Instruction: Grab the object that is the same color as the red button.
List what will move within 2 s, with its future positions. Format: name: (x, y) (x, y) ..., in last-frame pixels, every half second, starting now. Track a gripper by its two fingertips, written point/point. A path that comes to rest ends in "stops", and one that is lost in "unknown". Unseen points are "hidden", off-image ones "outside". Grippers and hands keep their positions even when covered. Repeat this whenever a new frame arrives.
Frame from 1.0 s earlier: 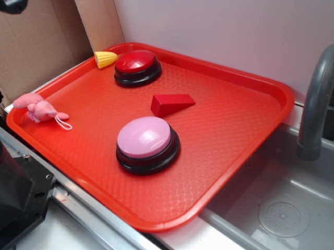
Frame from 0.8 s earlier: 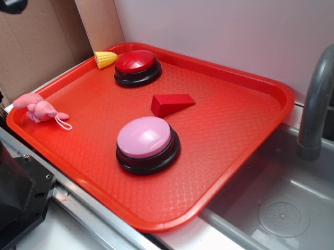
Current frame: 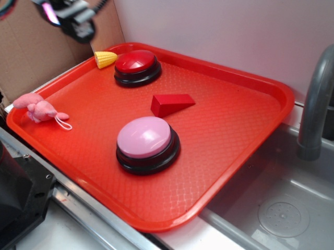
robot's right gripper: (69, 25)/(92, 37) (123, 65)/(149, 76) (145, 87)/(171, 102) (155, 101)/(178, 115) (156, 101)/(175, 113)

